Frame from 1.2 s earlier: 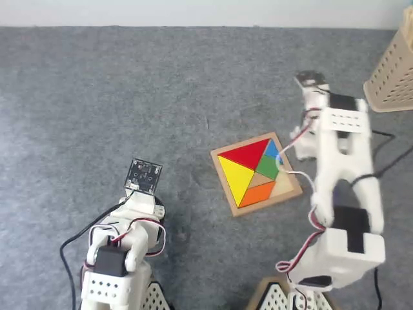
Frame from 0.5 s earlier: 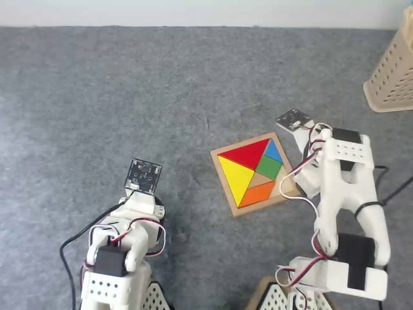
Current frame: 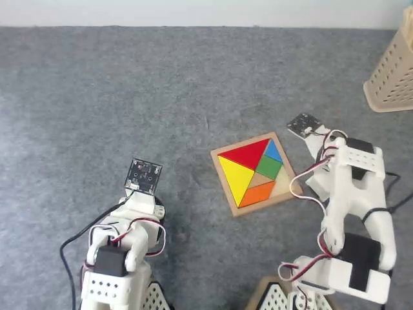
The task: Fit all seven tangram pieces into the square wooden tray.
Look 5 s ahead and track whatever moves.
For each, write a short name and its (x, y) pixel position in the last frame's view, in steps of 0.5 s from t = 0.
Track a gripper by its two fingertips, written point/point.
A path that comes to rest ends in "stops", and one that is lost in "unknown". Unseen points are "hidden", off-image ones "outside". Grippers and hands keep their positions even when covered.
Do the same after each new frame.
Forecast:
purple triangle tangram piece: (337, 191) hidden (326, 187) (310, 186) (291, 185) (289, 188) (290, 189) hidden hidden hidden (291, 185)
right gripper: (324, 193)/(344, 178) (323, 199)/(340, 182) (320, 196)/(336, 181) (303, 188)/(322, 179) (283, 181)/(305, 178) (274, 178)/(298, 178) (290, 166)/(313, 169) (295, 183)/(314, 178) (293, 197)/(310, 185) (290, 191)/(308, 181) (302, 180)/(318, 175)

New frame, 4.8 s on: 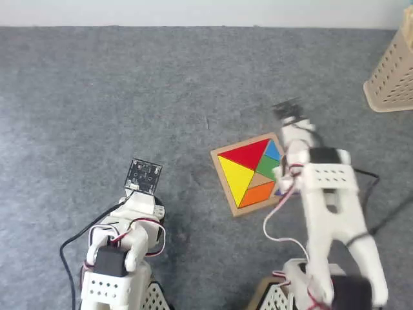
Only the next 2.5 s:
purple triangle tangram piece: (291, 185) (291, 185) (291, 185) (289, 182) (286, 183) (282, 183)
right gripper: (290, 181)/(308, 174) (319, 178)/(333, 176) (303, 180)/(314, 178) (298, 176)/(308, 174) (299, 187)/(308, 186) (299, 199)/(308, 197)

